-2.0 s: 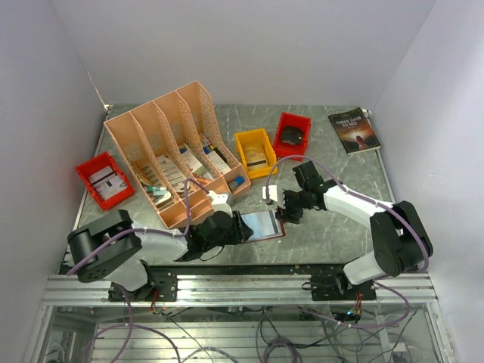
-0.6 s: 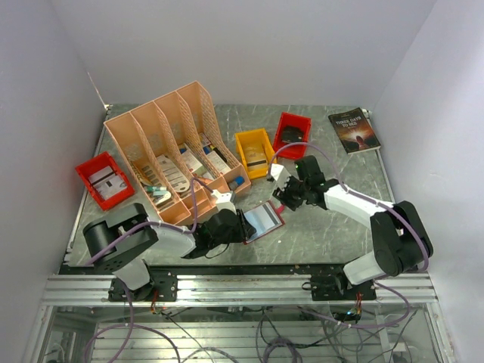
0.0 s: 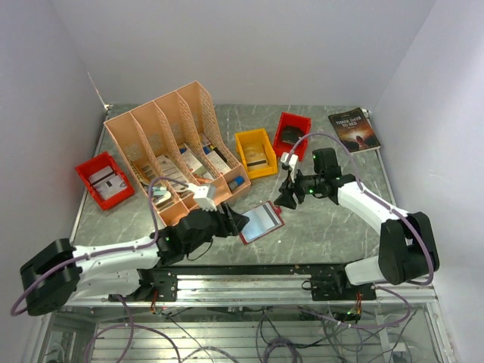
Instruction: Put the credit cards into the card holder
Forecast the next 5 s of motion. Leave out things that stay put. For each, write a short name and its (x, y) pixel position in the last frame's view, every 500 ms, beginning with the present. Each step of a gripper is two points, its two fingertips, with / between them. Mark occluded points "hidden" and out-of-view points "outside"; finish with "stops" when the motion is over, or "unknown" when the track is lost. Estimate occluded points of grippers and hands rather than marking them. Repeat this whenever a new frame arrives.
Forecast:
red card holder: (259, 222) (258, 222) (258, 222) (258, 222) (258, 222) (257, 224) (262, 222) (267, 220) stops
robot's left gripper: (234, 218)/(247, 218) (221, 229)/(236, 226) (219, 235)/(234, 230) (219, 238)/(234, 233) (229, 234)/(243, 228) (238, 230)/(248, 226) (255, 219)/(266, 217) (260, 218)/(268, 217) (260, 219)/(266, 218) (257, 220)/(259, 220) (254, 213)/(256, 213)
robot's right gripper: (274, 202)/(279, 191) (272, 208)/(277, 199) (272, 209)/(277, 202) (271, 210)/(276, 204) (268, 210)/(272, 205) (267, 211)/(270, 207) (266, 213)/(269, 209) (271, 205)/(275, 201) (273, 207)/(278, 200) (271, 212)/(272, 209) (279, 216)/(279, 201)

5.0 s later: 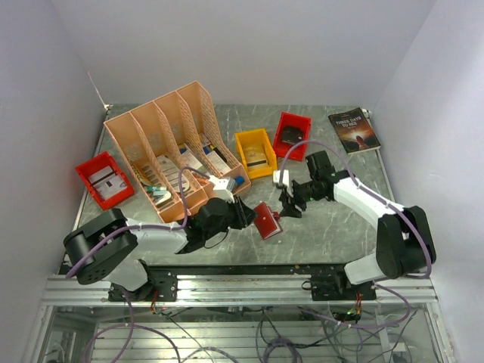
robot's left gripper: (254, 213)/(257, 213) (260, 217)/(263, 217) (263, 216)/(264, 216) (264, 216)/(266, 216) (260, 203)/(262, 203) (261, 214)/(261, 214) (262, 213)/(263, 213) (263, 213)/(264, 214) (259, 209)/(260, 209) stops
robot's right gripper: (279, 215)/(279, 201) (276, 220)/(273, 200) (274, 205)/(275, 194) (275, 193)/(278, 183) (272, 201)/(275, 193) (270, 209)/(273, 201) (273, 203)/(274, 200) (272, 199)/(272, 198) (264, 201)/(265, 200) (268, 204)/(268, 201) (268, 205)/(269, 200)

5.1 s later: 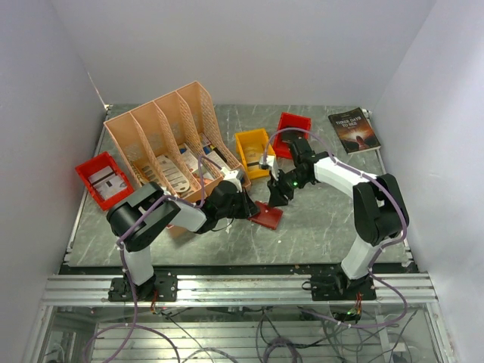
robot's right gripper: (268, 206)/(270, 199) (267, 212)/(267, 196) (265, 208)/(264, 201) (265, 202)/(265, 201) (267, 200)/(267, 199) (262, 205)/(262, 204) (265, 209)/(265, 208) (267, 212)/(267, 211) stops

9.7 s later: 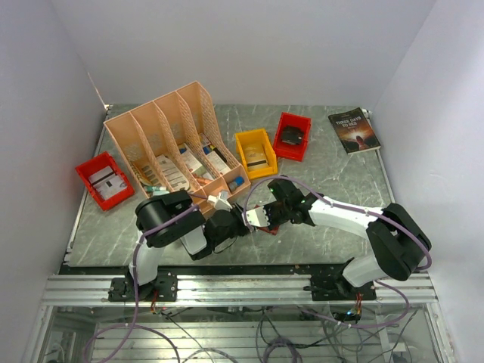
robot's right gripper: (268, 218)/(268, 217) (268, 218)/(268, 217) (268, 218)/(268, 217) (268, 218)/(268, 217) (268, 218)/(268, 217) (269, 218)/(268, 214) (281, 223)/(280, 216) (282, 230)/(280, 224) (278, 225)/(276, 218) (275, 221)/(274, 217) (275, 219)/(275, 218)

